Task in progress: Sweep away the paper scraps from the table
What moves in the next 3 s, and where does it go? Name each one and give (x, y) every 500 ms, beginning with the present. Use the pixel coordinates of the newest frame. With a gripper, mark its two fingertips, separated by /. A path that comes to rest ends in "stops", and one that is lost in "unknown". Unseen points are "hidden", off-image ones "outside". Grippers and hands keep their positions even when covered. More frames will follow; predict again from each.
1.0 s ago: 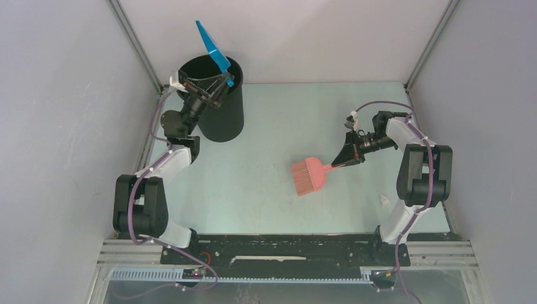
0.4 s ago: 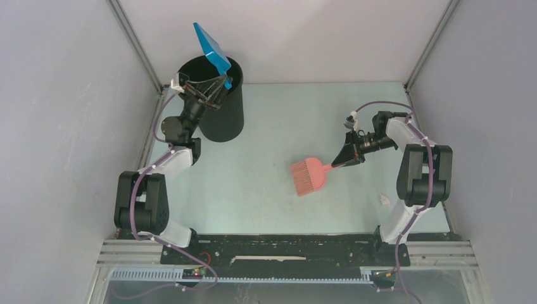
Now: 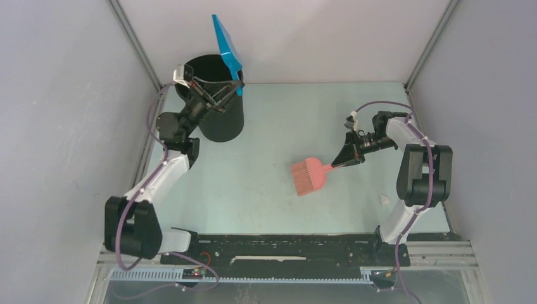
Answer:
blue dustpan: (227, 50) (263, 101) (270, 160) (273, 170) stops
pink hand brush: (311, 175) (322, 169) (351, 153) (350, 162) hidden (345, 166) (345, 166)
robot's left gripper: (242, 82)/(241, 81) (266, 132)/(268, 132) (255, 179)/(257, 180) (257, 185)/(262, 186) (258, 183)/(265, 185) (236, 150)/(260, 158) (218, 142)/(243, 145)
robot's right gripper: (333, 165)/(333, 165) (340, 162)/(340, 162) (362, 144)/(362, 144) (351, 164)/(351, 163) (335, 185)/(341, 173) (335, 149)/(355, 141) (340, 136)/(360, 135)

